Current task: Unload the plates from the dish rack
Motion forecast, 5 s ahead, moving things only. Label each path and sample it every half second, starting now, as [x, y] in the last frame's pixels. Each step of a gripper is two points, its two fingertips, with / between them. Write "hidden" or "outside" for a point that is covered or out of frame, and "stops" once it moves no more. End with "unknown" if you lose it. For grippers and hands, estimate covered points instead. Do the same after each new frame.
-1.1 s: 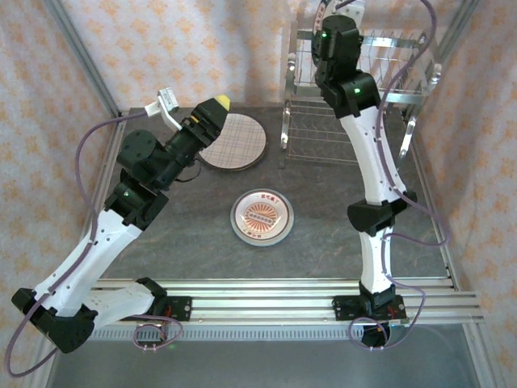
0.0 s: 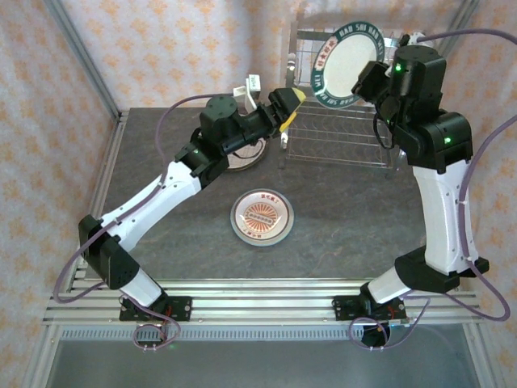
white plate with green lettered rim: [347, 65] [337, 74] [326, 84] [315, 94] [297, 111] [278, 164] [263, 208] [263, 213] stops
robot's left gripper: [294, 110]/[302, 95] [300, 110]/[306, 98] [301, 110]/[304, 104] [297, 109]/[297, 108] [278, 122]/[278, 121] [249, 184]/[249, 183] [247, 211]/[247, 211] [248, 215]/[248, 215] stops
robot's right gripper: [370, 69]/[371, 70] [349, 89]/[350, 90] [342, 97]/[343, 98] [336, 100]/[341, 106] [334, 109]/[355, 119] [313, 143]/[337, 141] [307, 172]/[330, 166] [305, 170]/[328, 164] stops

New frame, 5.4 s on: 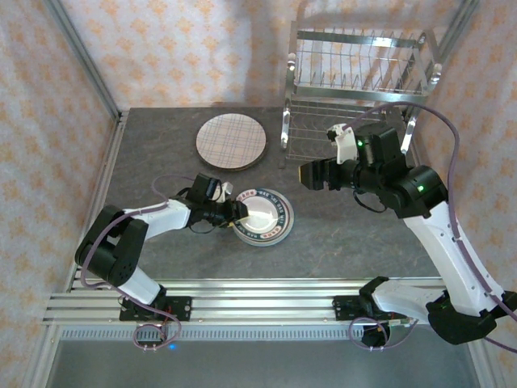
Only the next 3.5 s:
robot's left gripper: [242, 219]/[248, 215] [235, 221]/[244, 218] [234, 222]/[243, 220] [228, 219]/[246, 218] [195, 196]/[221, 186] [132, 199]/[161, 185] [142, 194]/[171, 188] [146, 183]/[174, 177]
robot's right gripper: [302, 171]/[324, 165] [301, 169]/[323, 164] [300, 168]/[322, 163] [301, 166]/[325, 162] [339, 169]/[373, 175] [360, 206]/[391, 212] [356, 188]/[384, 193] [348, 180]/[375, 185]

